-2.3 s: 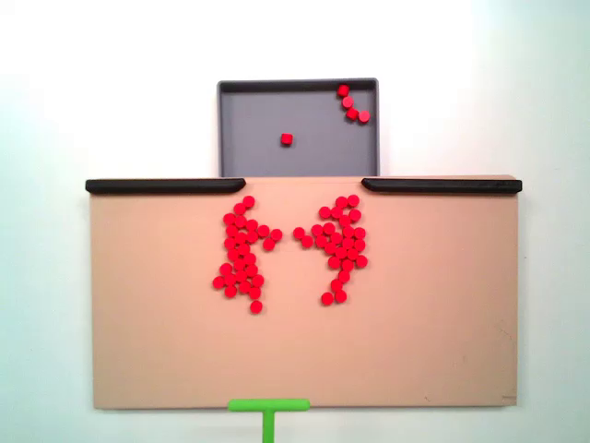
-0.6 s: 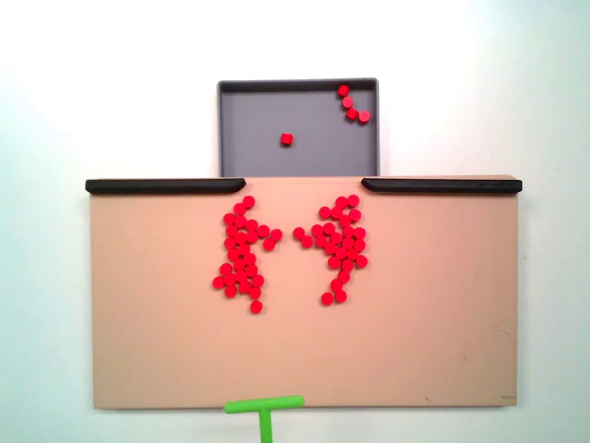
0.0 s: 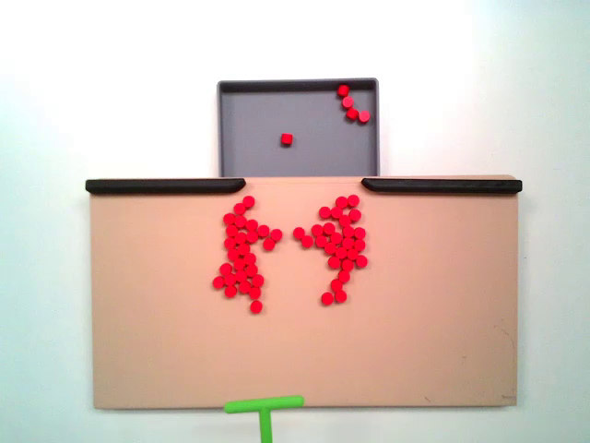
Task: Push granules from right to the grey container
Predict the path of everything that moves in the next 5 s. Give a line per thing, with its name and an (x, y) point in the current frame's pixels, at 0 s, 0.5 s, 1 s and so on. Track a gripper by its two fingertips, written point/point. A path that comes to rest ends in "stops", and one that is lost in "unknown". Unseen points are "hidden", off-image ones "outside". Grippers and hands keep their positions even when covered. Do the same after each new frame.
green T-shaped pusher: (265, 431) (298, 436) (343, 438) (417, 410) (470, 315) (433, 269) (422, 240) (412, 238) (402, 235) (392, 233) (384, 231)
robot gripper: outside outside outside (480, 413)/(467, 441) (527, 317)/(510, 357) (490, 262)/(477, 301) (478, 230)/(466, 269) (466, 228)/(457, 266) (455, 226)/(447, 263) (444, 222)/(438, 260) (435, 219)/(430, 258)

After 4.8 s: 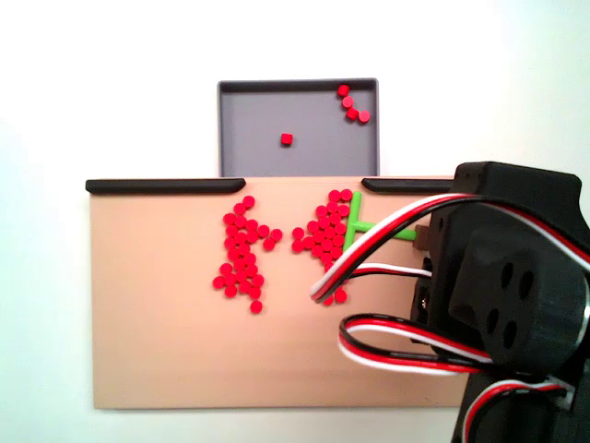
green T-shaped pusher: (386, 232) (382, 230) (382, 230) (380, 228) (375, 224) (370, 217) (366, 210) (356, 198) (336, 180) (317, 247) (303, 375)
cluster of red granules: (328, 241) (325, 240) (325, 240) (324, 239) (322, 238) (319, 236) (317, 234) (316, 235) (315, 238) (316, 242) (316, 245)
robot gripper: (438, 220)/(432, 258) (431, 218)/(426, 257) (431, 218)/(426, 257) (430, 218)/(423, 257) (426, 218)/(416, 256) (420, 216)/(406, 253) (416, 213)/(397, 248) (407, 210)/(382, 240) (379, 200)/(347, 221) (349, 287)/(310, 298) (323, 441)/(279, 441)

